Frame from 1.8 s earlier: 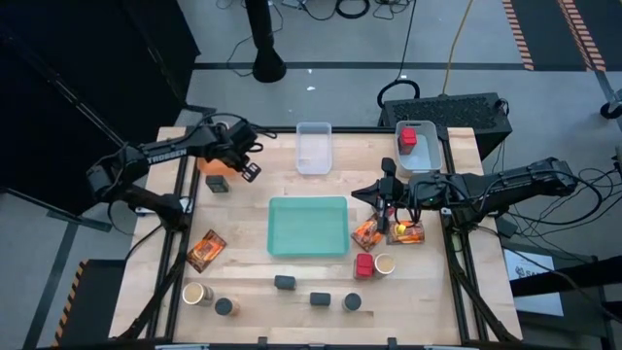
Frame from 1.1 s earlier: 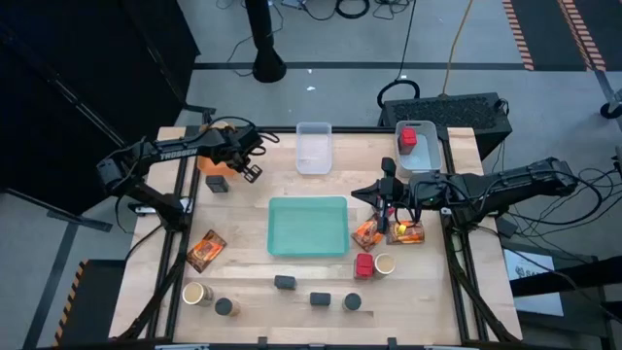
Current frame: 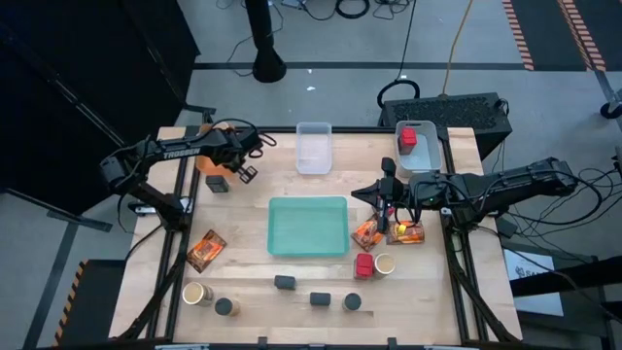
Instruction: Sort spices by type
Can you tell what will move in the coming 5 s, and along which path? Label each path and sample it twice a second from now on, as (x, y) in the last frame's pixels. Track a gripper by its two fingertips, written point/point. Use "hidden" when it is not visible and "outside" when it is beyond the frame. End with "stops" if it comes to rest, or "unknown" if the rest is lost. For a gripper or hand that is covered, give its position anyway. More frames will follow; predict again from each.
robot's left gripper: (235, 164)/(235, 164) (234, 167)/(234, 167) (257, 189)/(257, 189) (270, 245)/(270, 245) (280, 272)/(280, 272) (284, 282)/(284, 282) (284, 279)/(282, 291) (286, 272)/(284, 292) (287, 276)/(285, 294) stops
robot's right gripper: (351, 194)/(351, 194) (351, 194)/(351, 194) (351, 192)/(351, 192) (352, 199)/(352, 199) (354, 211)/(354, 211) stops

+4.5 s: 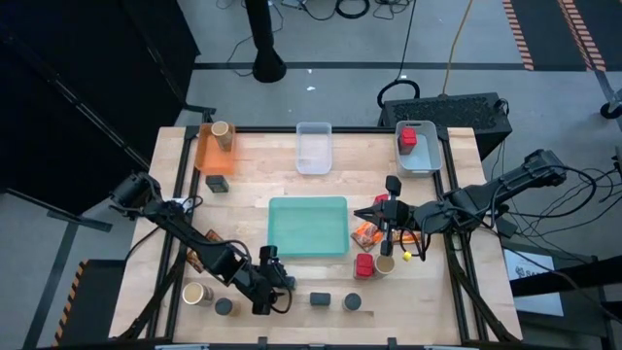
dark grey spice jar: (285, 282) (285, 284) (286, 286) (294, 266) (299, 231) (307, 222) (313, 217) (317, 211) (306, 214) (298, 217) (290, 218)
robot's left gripper: (287, 275)/(285, 294) (287, 279)/(286, 292) (287, 283)/(286, 293) (292, 260)/(291, 270) (298, 226)/(297, 235) (307, 219)/(306, 228) (312, 214)/(312, 223) (318, 209)/(317, 217) (309, 213)/(308, 221) (302, 217)/(302, 226) (291, 213)/(290, 221)
robot's right gripper: (355, 213)/(355, 213) (355, 213)/(355, 213) (355, 213)/(355, 213) (355, 213)/(355, 213) (355, 213)/(355, 213) (358, 201)/(358, 201) (366, 177)/(366, 177) (368, 172)/(368, 172) (370, 173)/(370, 173) stops

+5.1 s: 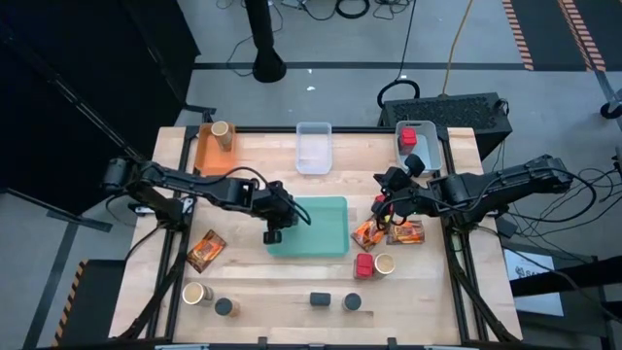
robot's left gripper: (291, 213)/(291, 222) (288, 214)/(288, 223) (288, 209)/(288, 219) (290, 212)/(290, 220) (292, 213)/(292, 221) (294, 213)/(294, 221) (295, 214)/(295, 222) (294, 213)/(295, 221) (294, 210)/(295, 219) (294, 211)/(295, 222) (295, 201)/(295, 216)

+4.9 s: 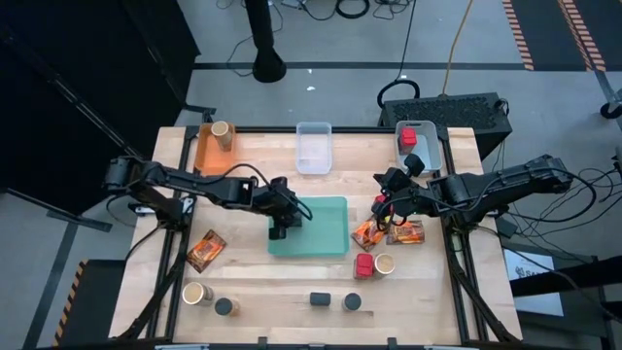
orange spice packet: (405, 232) (405, 232) (405, 232) hidden (405, 232) (405, 232) (405, 232) (404, 238) (401, 249) stops
robot's left gripper: (297, 205)/(297, 220) (294, 200)/(294, 217) (278, 215)/(279, 233) (254, 206)/(259, 223) (232, 177)/(240, 194) stops
robot's right gripper: (374, 176)/(374, 176) (371, 179)/(371, 179) (363, 207)/(363, 207) (362, 223)/(362, 223) (390, 230)/(390, 230) (419, 239)/(419, 239) (413, 234)/(413, 234) (413, 247)/(413, 247) (418, 241)/(418, 241) (415, 243)/(415, 242) (409, 257)/(410, 240)

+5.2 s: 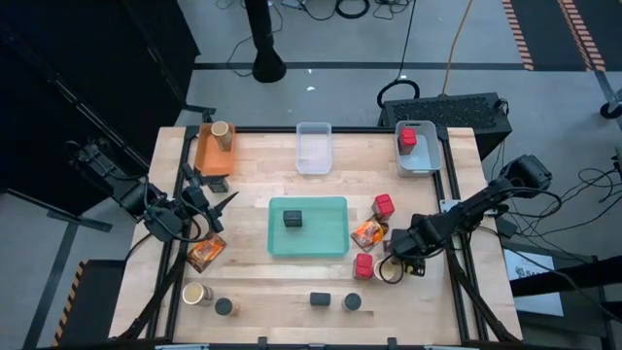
orange spice packet: (401, 247) hidden hidden (392, 217) (363, 183) (351, 184) (339, 186) (333, 188) (333, 188) (332, 188) (327, 158)
robot's left gripper: (230, 176)/(239, 192) (230, 176)/(239, 192) (231, 176)/(240, 193) (239, 188)/(244, 206) (259, 195)/(263, 215) (279, 191)/(283, 210) (298, 189)/(300, 208) (314, 182)/(316, 200) (327, 183)/(328, 201) (328, 185)/(328, 186) (318, 158)/(318, 158)
robot's right gripper: (412, 261)/(415, 242) (414, 258)/(417, 250) (426, 255)/(427, 255) (406, 226)/(406, 225) (369, 181)/(369, 181) (355, 183)/(355, 182) (350, 181)/(351, 181) (343, 184)/(343, 183) (342, 183)/(343, 182) (341, 185)/(343, 183) (339, 190)/(346, 182)

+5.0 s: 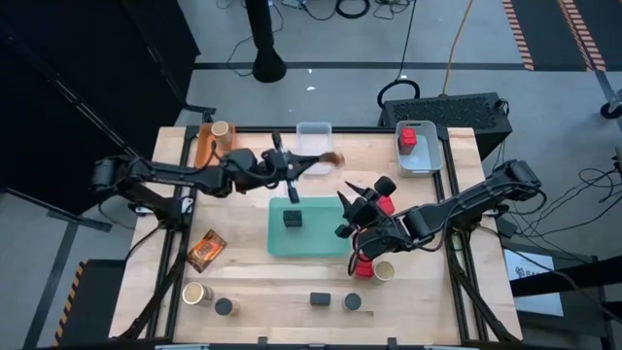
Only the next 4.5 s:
orange spice packet: (327, 158) (309, 124) (309, 133) (308, 142) (306, 146) (306, 151) (312, 154) (323, 150) stops
robot's left gripper: (318, 158)/(318, 158) (306, 122)/(306, 122) (307, 124)/(307, 125) (308, 136)/(308, 137) (305, 144)/(305, 144) (305, 144)/(305, 145) (306, 141)/(307, 145) (308, 132)/(309, 136) (299, 191)/(299, 196) (266, 221)/(266, 227)
robot's right gripper: (339, 190)/(346, 182) (343, 195)/(354, 180) (344, 190)/(355, 175) (346, 187)/(357, 172) (346, 187)/(357, 172) (346, 187)/(357, 173) (346, 187)/(357, 173) (346, 187)/(357, 173) (347, 190)/(358, 175) (342, 203)/(352, 189)

